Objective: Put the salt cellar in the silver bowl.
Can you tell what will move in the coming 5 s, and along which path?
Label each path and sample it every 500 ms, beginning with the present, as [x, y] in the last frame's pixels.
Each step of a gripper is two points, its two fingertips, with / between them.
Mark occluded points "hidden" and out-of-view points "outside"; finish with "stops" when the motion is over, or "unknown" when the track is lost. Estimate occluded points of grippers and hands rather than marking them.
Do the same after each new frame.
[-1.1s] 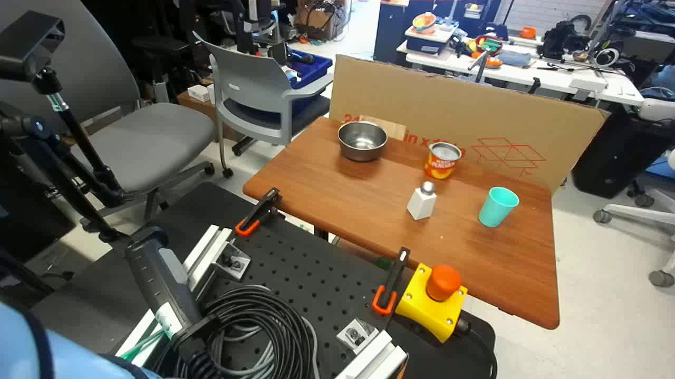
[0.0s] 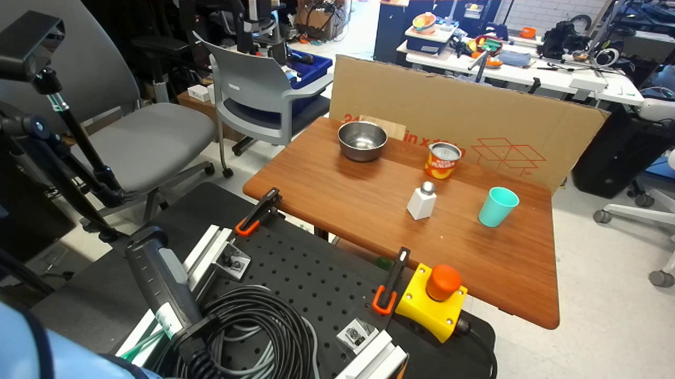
white salt cellar with silver cap: [422, 201] [422, 201] [422, 201] [422, 201] [422, 201] [422, 201] [418, 196] [399, 172] [359, 112] [360, 88] [364, 102]
gripper: [244, 49]/[193, 30] [263, 57]/[215, 39] [350, 94]/[308, 73] [401, 153]/[370, 123] [429, 191]/[402, 162] [444, 205]/[416, 179] [428, 205]/[410, 190] [408, 185]/[397, 178] [361, 111]/[350, 106] [368, 93]/[356, 89] [371, 109]/[360, 104]

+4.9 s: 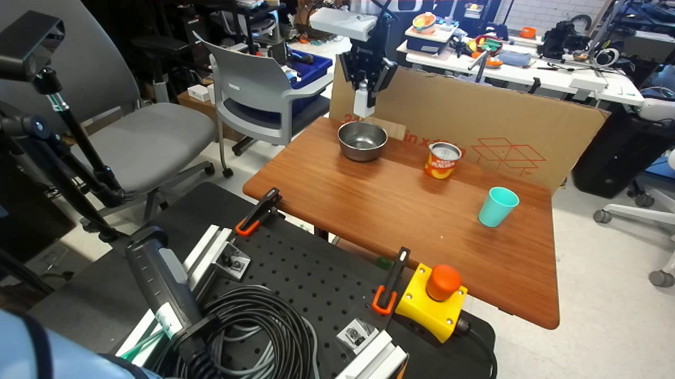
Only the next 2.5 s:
white salt cellar with silver cap: [364, 100] [362, 117] [361, 130] [360, 135] [356, 131] [353, 130]
gripper: [371, 106]/[360, 102] [369, 124]/[359, 119] [367, 133]/[357, 130] [368, 140]/[355, 136] [368, 132]/[341, 123] [359, 106]/[326, 98]

